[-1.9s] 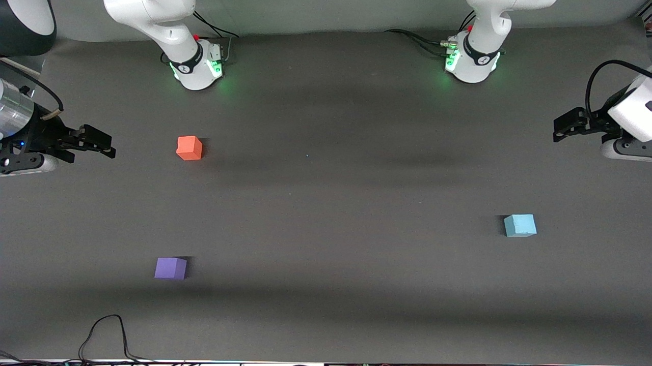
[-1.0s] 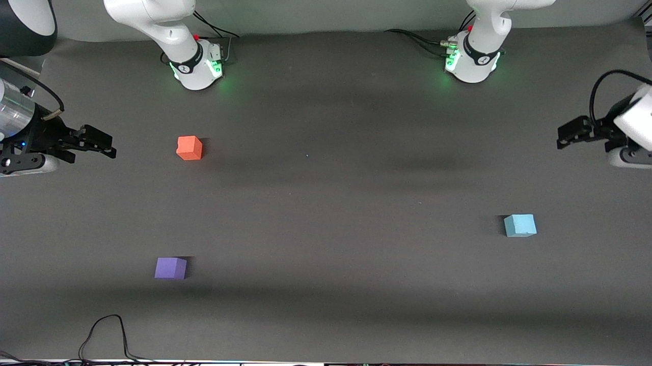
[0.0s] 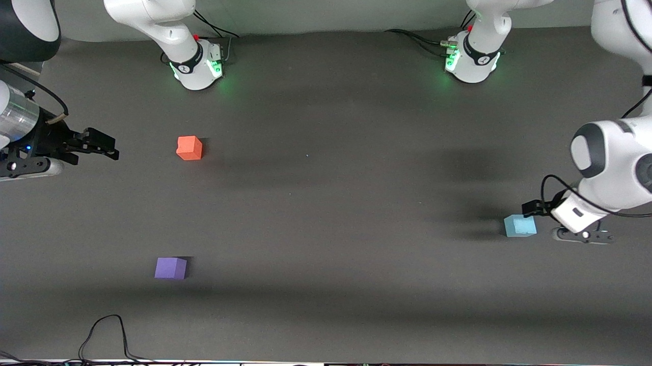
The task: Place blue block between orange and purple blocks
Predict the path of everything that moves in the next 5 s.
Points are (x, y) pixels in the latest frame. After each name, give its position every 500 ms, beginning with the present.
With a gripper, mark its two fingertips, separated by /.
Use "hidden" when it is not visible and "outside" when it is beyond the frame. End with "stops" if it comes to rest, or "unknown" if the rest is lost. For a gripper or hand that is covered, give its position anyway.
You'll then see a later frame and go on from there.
light blue block: (521, 226) (521, 226) (522, 226) (535, 229) (521, 213) hidden hidden (309, 179) stops
robot's left gripper: (526, 214)/(558, 217) (510, 225)/(539, 228) (507, 226)/(527, 228) (519, 229)/(538, 231) (523, 212)/(545, 212) (393, 190)/(414, 187) (310, 174)/(329, 174) (298, 177)/(314, 177) (295, 179)/(321, 179) (318, 200)/(349, 196) (443, 211)/(477, 209)
robot's right gripper: (79, 161)/(116, 156) (84, 163)/(121, 158) (86, 164)/(123, 159) (87, 164)/(123, 159) (88, 164)/(125, 159) (93, 165)/(129, 159) (95, 165)/(131, 159) (95, 165)/(131, 159) (95, 165)/(132, 160) (96, 166)/(132, 160) (112, 164)/(149, 157)

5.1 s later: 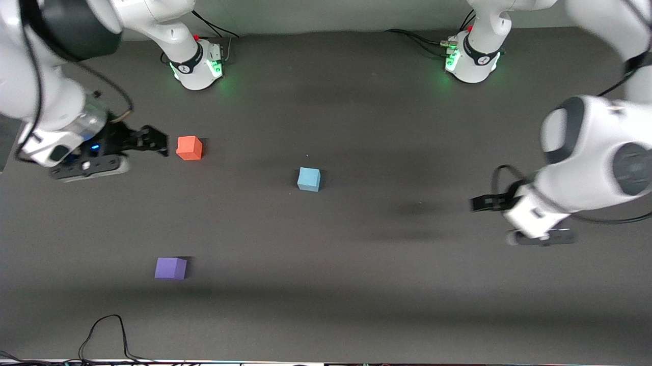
light blue block: (309, 179) (309, 179) (309, 179) (309, 179) (309, 179) (309, 179) (309, 179) (309, 179) (300, 168) (262, 168) (222, 169)
robot's left gripper: (471, 208)/(506, 207) (562, 167)/(602, 167) (565, 150)/(608, 150) (558, 145)/(603, 147) stops
robot's right gripper: (127, 160)/(164, 153) (230, 106)/(268, 101) (249, 108)/(286, 104) (282, 140)/(314, 138) (292, 167)/(319, 168) (296, 181)/(321, 181) (297, 182)/(321, 183) (299, 181)/(316, 182) (291, 169)/(310, 170) (257, 153)/(280, 155) (222, 164)/(246, 167)

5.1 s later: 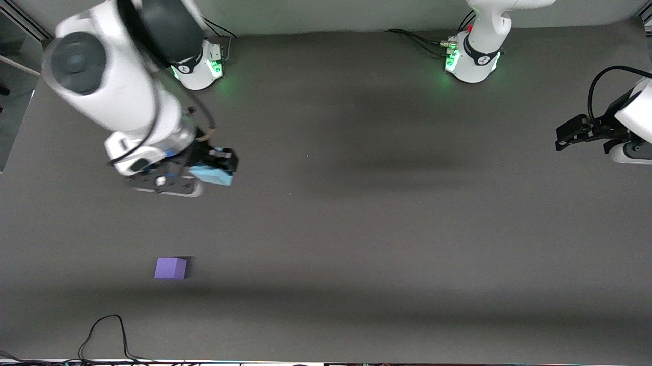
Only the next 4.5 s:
light blue block: (212, 170) (164, 167) (119, 163) (148, 186) (180, 199) (180, 204) stops
robot's right gripper: (207, 168)/(231, 171) (129, 169)/(151, 170) (115, 165)/(136, 164) (145, 191)/(163, 191) (179, 201)/(194, 201) (175, 207)/(190, 206) (166, 208)/(190, 206) (139, 194)/(167, 191) (94, 152)/(129, 144) (97, 140)/(132, 132)

